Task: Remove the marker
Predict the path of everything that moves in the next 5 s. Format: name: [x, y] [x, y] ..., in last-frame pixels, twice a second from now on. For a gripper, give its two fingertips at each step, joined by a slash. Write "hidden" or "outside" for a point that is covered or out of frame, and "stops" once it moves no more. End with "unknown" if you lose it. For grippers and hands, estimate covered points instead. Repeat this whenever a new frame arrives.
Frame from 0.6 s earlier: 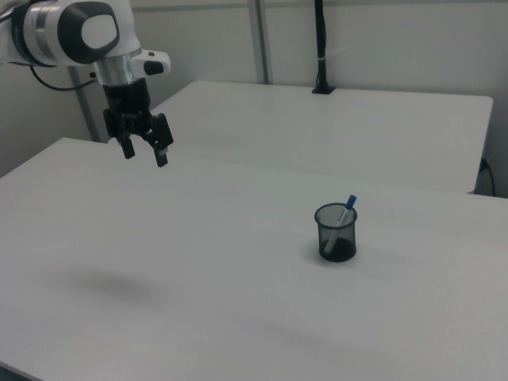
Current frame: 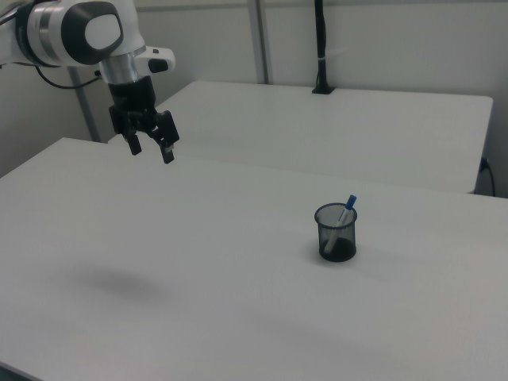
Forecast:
white marker with blue cap: [340, 225] [340, 225] [340, 225] [340, 225] [340, 225] [340, 225] [341, 227] [336, 217] [329, 203] [323, 189] [289, 205]
gripper: [170, 161]/[140, 154] [185, 160]/[155, 152] [265, 167]/[238, 155] [317, 181]/[289, 167] [350, 193]/[321, 178] [367, 206]/[341, 193] [360, 206]/[353, 202] [360, 203]/[355, 201] [365, 168]/[360, 166] [345, 159]/[339, 157] [295, 176]/[289, 176]

